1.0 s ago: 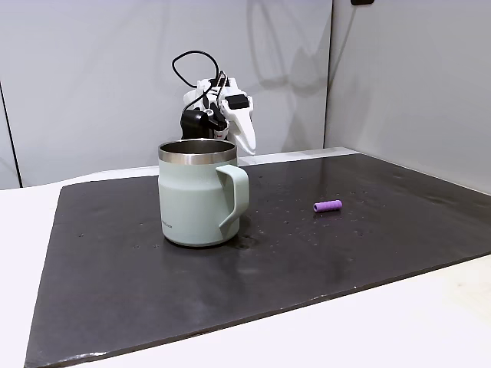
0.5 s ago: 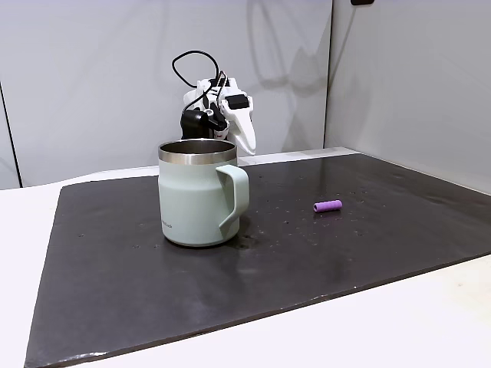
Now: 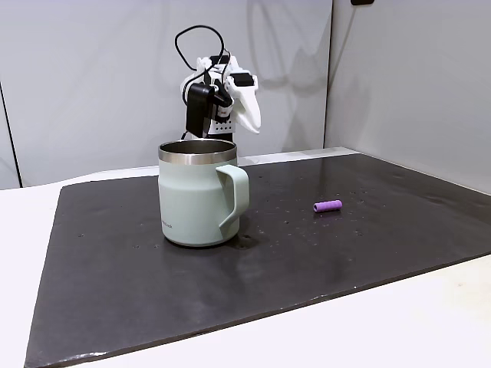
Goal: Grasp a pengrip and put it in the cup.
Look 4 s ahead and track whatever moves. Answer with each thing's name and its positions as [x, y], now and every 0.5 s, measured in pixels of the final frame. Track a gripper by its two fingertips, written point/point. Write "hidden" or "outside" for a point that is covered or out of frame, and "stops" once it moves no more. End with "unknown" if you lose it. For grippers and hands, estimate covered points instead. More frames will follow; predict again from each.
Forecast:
purple pen grip: [328, 206] [328, 206] [328, 206] [328, 206] [328, 206] [325, 205] [313, 197] [319, 123] [282, 98]
white robot gripper: [259, 128]/[257, 133] [281, 104]/[277, 110] [310, 121]/[298, 129] [319, 152]/[308, 150] [338, 192]/[323, 184] [333, 212]/[320, 202] [321, 201]/[315, 195] [327, 125]/[321, 122] [290, 99]/[286, 97]

